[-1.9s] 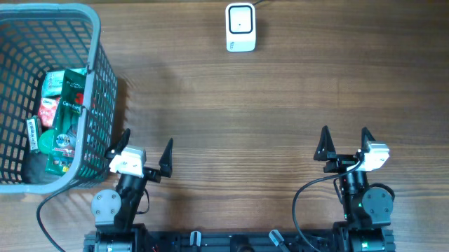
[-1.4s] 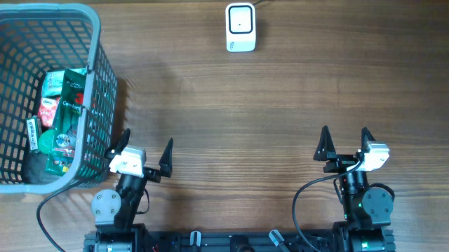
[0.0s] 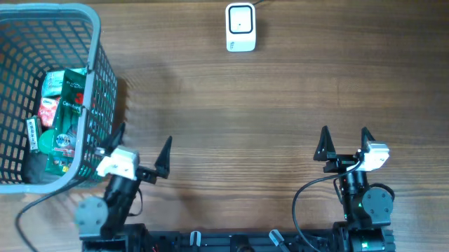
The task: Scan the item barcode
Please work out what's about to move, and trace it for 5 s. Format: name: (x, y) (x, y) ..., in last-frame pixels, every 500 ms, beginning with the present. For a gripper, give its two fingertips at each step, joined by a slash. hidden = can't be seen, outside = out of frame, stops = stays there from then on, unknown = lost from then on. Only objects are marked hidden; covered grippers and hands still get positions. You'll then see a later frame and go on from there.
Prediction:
green 3M gloves packet: (67, 122) (67, 122) (67, 122) (65, 118) (53, 98) (42, 78) (71, 63) (238, 75) (237, 125) stops
small jar with green lid: (53, 144) (53, 144) (53, 144) (53, 145) (53, 149) (53, 153) (53, 157) (53, 157) (53, 157) hidden (53, 157)
robot's left gripper: (127, 123)/(168, 136) (100, 76)/(147, 82) outside (28, 134)/(36, 97) (53, 110)/(79, 87) (92, 119)/(92, 119) (7, 31)/(7, 31) (254, 88)/(255, 88) (243, 118)/(269, 134) (140, 15)/(190, 9) (13, 139)/(14, 97)

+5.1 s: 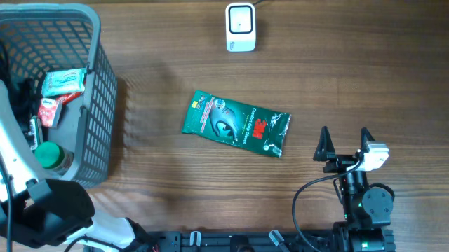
small jar with green lid: (53, 157) (56, 155) (60, 158) (62, 162) hidden hidden (62, 158) (61, 160) (59, 160) (58, 159) (45, 129)
robot's left gripper: (25, 146)/(28, 107) (47, 178)/(48, 145) (62, 182)/(62, 150) (45, 183)/(57, 150) (58, 187)/(71, 155) (38, 165)/(49, 137) (39, 168)/(52, 132) (53, 175)/(66, 141) (59, 175)/(70, 144) (59, 171)/(69, 147) (48, 156)/(57, 130)

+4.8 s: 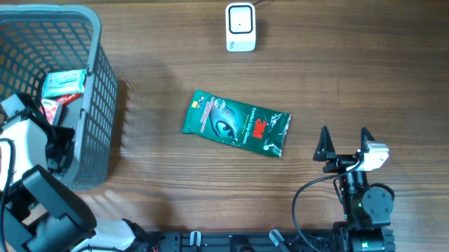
small jar with green lid: (58, 158) (25, 84) (151, 42) (253, 81) (293, 100) (293, 105) (292, 109) stops
robot's left gripper: (56, 168)/(66, 144) (34, 112)/(40, 83) (148, 58)/(163, 41) (266, 91)/(288, 86) (281, 109)/(301, 123) (273, 100)/(298, 121) (202, 46)/(242, 55) (29, 104)/(39, 61) (53, 128)/(59, 96) (58, 133)/(65, 103) (53, 130)/(63, 100)

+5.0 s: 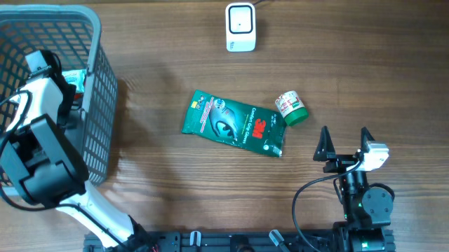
small red and white tissue pack: hidden hidden hidden (149, 27) hidden hidden (241, 104) stops
robot's left gripper: (53, 130)/(63, 100) (55, 125)/(61, 108) (32, 104)/(38, 83) (124, 48)/(135, 31) (229, 96)/(247, 91) (223, 89)/(258, 86) (55, 57)/(89, 21) (47, 102)/(62, 69) (61, 89)/(93, 77) (62, 88)/(94, 85) (72, 90)/(72, 90)

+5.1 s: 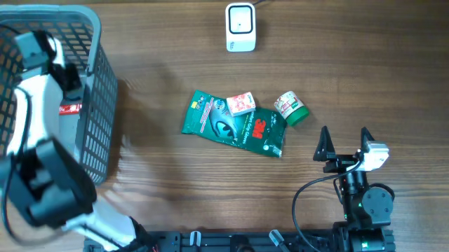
light teal wipes packet: hidden (159, 60) (203, 96) (225, 120) stops
slim green and white pack: hidden hidden (41, 143) (41, 143) hidden hidden hidden (51, 144) hidden hidden (53, 145)
robot's left gripper: (61, 80)/(61, 80) (109, 50)/(109, 50) (234, 124)/(234, 124) (212, 109)/(244, 117) (27, 80)/(51, 40) (40, 138)/(23, 106) (52, 161)/(39, 134) (51, 157)/(50, 146) (62, 138)/(62, 127) (46, 160)/(45, 130) (50, 167)/(47, 138)

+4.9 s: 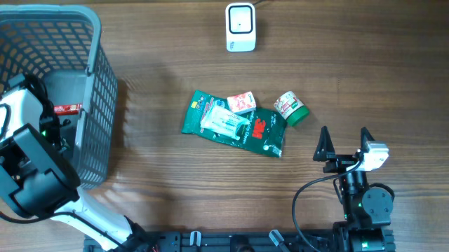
slim green and white pack: (53, 145) (53, 145) (35, 123) (74, 56) (229, 100) (262, 116) stops
red stick sachet: (60, 110) (60, 110) (60, 110) (60, 110) (60, 110) (60, 110) (60, 110) (60, 110) (60, 110) (72, 81) (84, 52)
robot's left gripper: (51, 167)/(49, 138) (48, 158)/(48, 154) (30, 136)/(29, 133) (74, 54)/(74, 49) (237, 89)/(240, 87) (251, 101)/(284, 102) (82, 46)/(120, 13) (42, 112)/(48, 78) (61, 119)/(71, 93) (68, 122)/(68, 122) (80, 56)/(80, 56)

